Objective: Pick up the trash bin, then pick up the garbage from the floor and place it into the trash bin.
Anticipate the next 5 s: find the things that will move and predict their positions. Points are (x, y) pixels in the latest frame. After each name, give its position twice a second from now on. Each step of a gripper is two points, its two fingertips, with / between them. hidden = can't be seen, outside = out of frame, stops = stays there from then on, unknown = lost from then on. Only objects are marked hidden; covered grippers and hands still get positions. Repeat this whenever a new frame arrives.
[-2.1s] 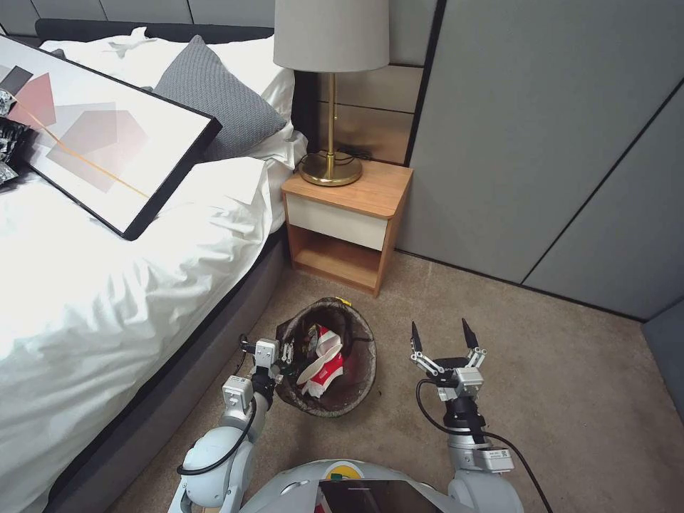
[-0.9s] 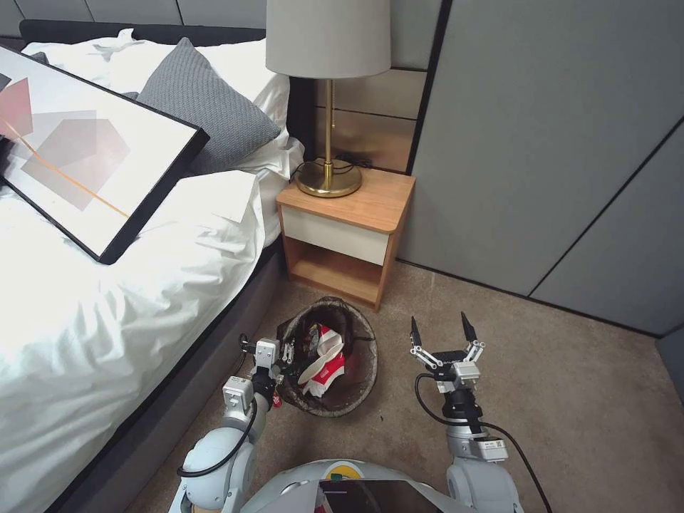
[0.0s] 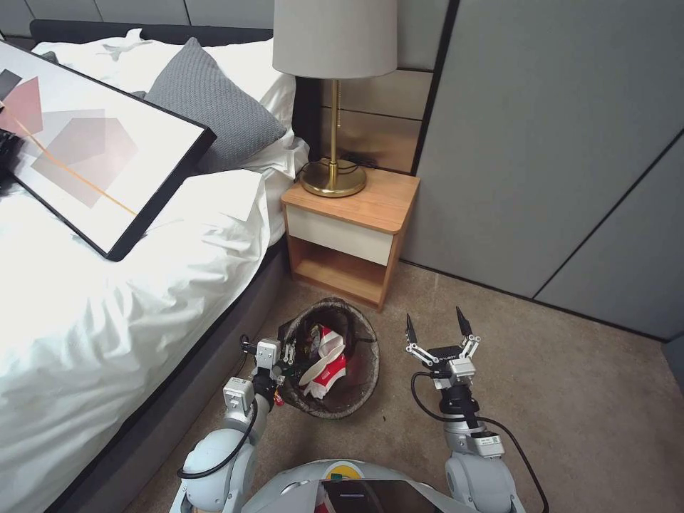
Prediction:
yellow wrapper: hidden (374, 338) (399, 346) (409, 350) (409, 350) (409, 350) (410, 350) (415, 354) (414, 352) (407, 350) (373, 348)
robot's right gripper: (457, 309)/(410, 316) (456, 306)/(409, 313) (457, 303)/(410, 309) (460, 300)/(413, 305) (449, 301)/(410, 301) (424, 332)/(393, 330) (421, 342)/(392, 341) (416, 346)/(400, 345) (410, 344)/(409, 344) (410, 341)/(410, 341) (408, 303)/(407, 303)

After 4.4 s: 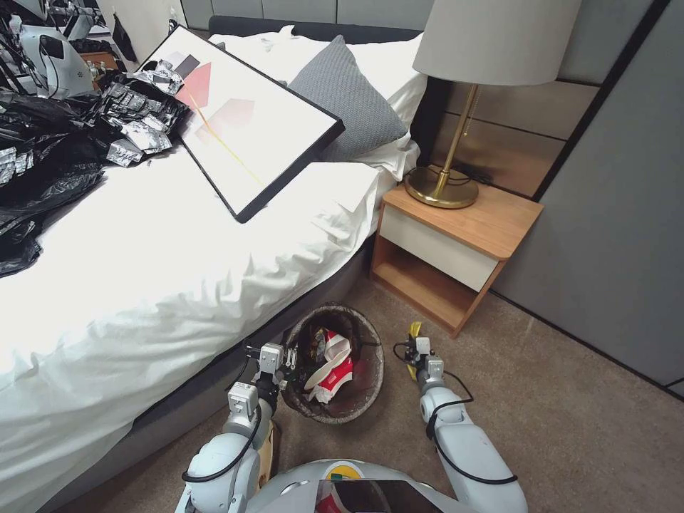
yellow wrapper: (414, 351) (379, 348) (345, 346) (329, 352) (338, 371) (329, 363) (326, 361) (321, 358) (321, 357) (325, 360) (335, 363)
brown paper bag: (262, 457) (262, 457) (262, 457) (262, 457) (262, 457) (262, 457) (262, 457) (262, 457) (262, 456) (269, 453) (283, 448)
robot's right gripper: (410, 343)/(410, 343) (410, 318)/(410, 318) (352, 292)/(351, 293) (316, 333)/(316, 333) (326, 331)/(314, 343) (336, 325)/(307, 355) (363, 290)/(325, 319) (451, 293)/(403, 301) (476, 316)/(428, 315) (471, 310)/(424, 310) (471, 303)/(424, 302)

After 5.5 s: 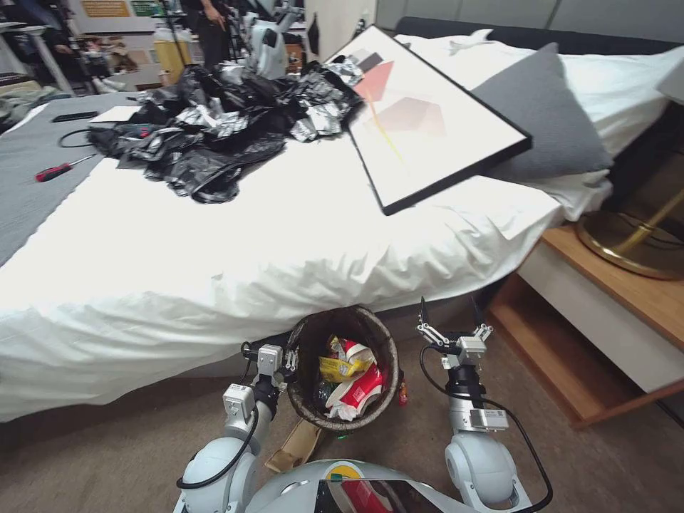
yellow wrapper: (344, 369) (335, 375) stops
small red wrapper: (402, 393) (411, 398) (411, 398) (411, 398) (411, 398) (411, 398) (411, 398) (411, 398) (413, 398) (415, 396) (422, 384)
brown paper bag: (295, 445) (279, 450) stops
robot's right gripper: (471, 300)/(424, 299) (473, 292)/(425, 291) (470, 294)/(422, 294) (454, 326)/(413, 324) (444, 374)/(407, 369) (428, 388)/(394, 385) (432, 400)/(398, 397) (429, 403)/(399, 400) (420, 400)/(407, 399) (414, 398)/(414, 398) (420, 385)/(420, 385)

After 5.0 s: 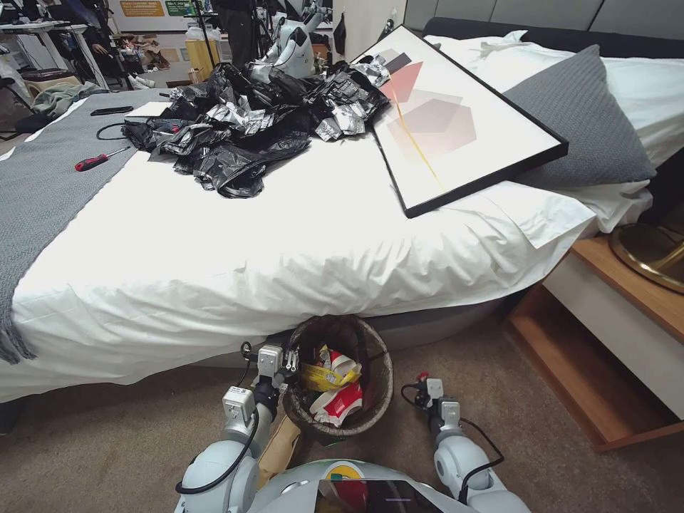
small red wrapper: (422, 384) (392, 371) (361, 358) (337, 348) hidden hidden hidden hidden (332, 400) stops
brown paper bag: (277, 449) (277, 449) (277, 449) (277, 449) (276, 449) (276, 449) (275, 449) (274, 449) (263, 448) stops
robot's right gripper: (420, 385)/(420, 385) (425, 299)/(425, 299) (359, 318)/(359, 318) (333, 351)/(332, 352) (344, 344)/(321, 366) (365, 323)/(326, 355) (462, 293)/(411, 301) (454, 318)/(407, 324) (454, 318)/(407, 323) (456, 313)/(409, 319) (457, 307)/(408, 313)

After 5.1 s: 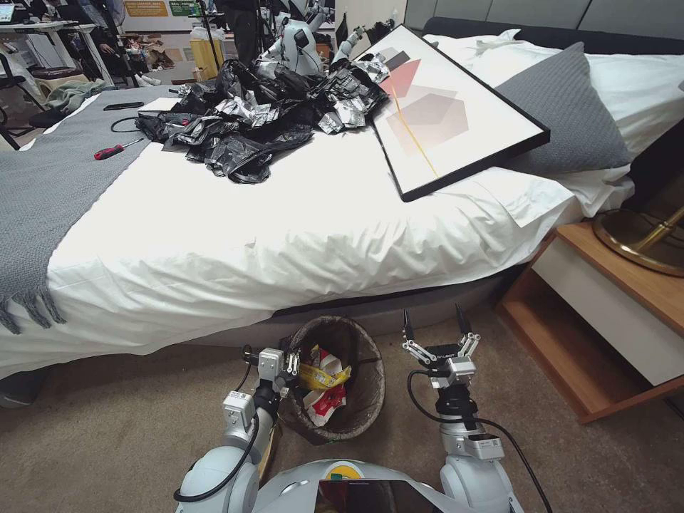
round trash bin with dark liner: (332, 378) (332, 378) (331, 376) (331, 371) (328, 363) (325, 356) (318, 355) (314, 354) (316, 355) stops
yellow wrapper: (324, 376) (323, 376) (322, 373) (321, 369) (319, 361) (316, 354) (310, 353) (305, 352) (308, 353) (310, 355) (313, 355)
small red wrapper: (337, 400) (337, 399) (336, 396) (335, 391) (335, 382) (333, 375) (324, 373) (318, 371) (322, 372) (324, 375) (327, 375)
brown paper bag: (259, 449) (264, 450) (271, 449) (290, 445) (323, 436) (357, 430) (389, 431) (405, 438) stops
robot's left gripper: (299, 335)/(302, 336) (300, 337)/(304, 337) (299, 335)/(303, 335) (299, 333)/(302, 334) (302, 323)/(306, 324) (291, 313)/(295, 314) (286, 316)/(289, 316) (282, 313)/(286, 314) (282, 313)/(285, 314) (283, 316)/(287, 317) (286, 319)/(290, 319)
robot's right gripper: (457, 307)/(408, 312) (456, 306)/(407, 311) (455, 304)/(406, 311) (457, 304)/(408, 310) (456, 305)/(407, 311) (454, 306)/(406, 312) (453, 308)/(405, 315) (463, 301)/(414, 306) (467, 317)/(421, 313) (457, 348)/(415, 339) (453, 400)/(412, 398)

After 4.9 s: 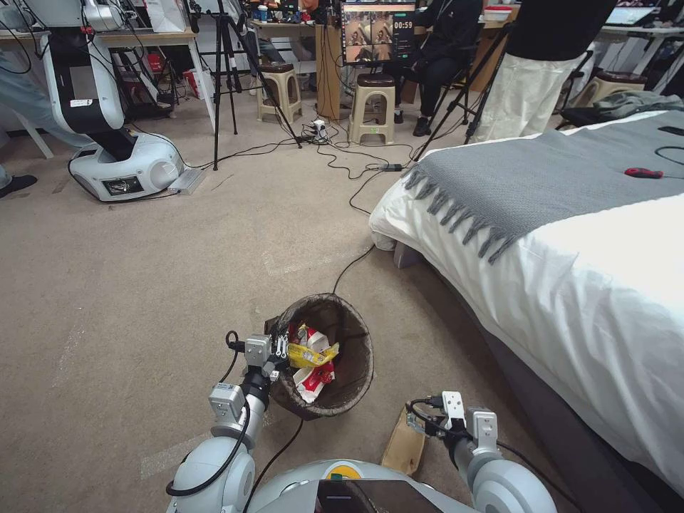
round trash bin with dark liner: (321, 357) (322, 359) (321, 360) (321, 360) (321, 361) (321, 360) (324, 362) (332, 369) stops
yellow wrapper: (313, 355) (314, 358) (313, 359) (313, 358) (314, 359) (314, 359) (316, 361) (323, 368) (322, 367) (321, 367) (323, 372)
small red wrapper: (327, 374) (328, 377) (326, 378) (326, 378) (327, 379) (327, 378) (330, 380) (341, 388) (341, 386) (339, 387) hidden
brown paper bag: (405, 438) (405, 438) (405, 438) (405, 438) (405, 436) (417, 399) (414, 338) (375, 275) (352, 321) (352, 355) (346, 360)
robot's left gripper: (286, 318)/(289, 318) (289, 320)/(292, 320) (288, 321)/(292, 321) (287, 321)/(291, 321) (289, 322)/(293, 322) (289, 321)/(293, 322) (289, 322)/(293, 323) (298, 329)/(301, 329) stops
robot's right gripper: (454, 389)/(412, 387) (446, 421)/(406, 418) (442, 442)/(405, 438) (426, 441)/(410, 440) (421, 435)/(421, 435) (428, 420)/(428, 420) (445, 308)/(445, 308) (402, 279)/(401, 279) (373, 319)/(373, 319) (372, 334)/(362, 340) (383, 330)/(350, 352)

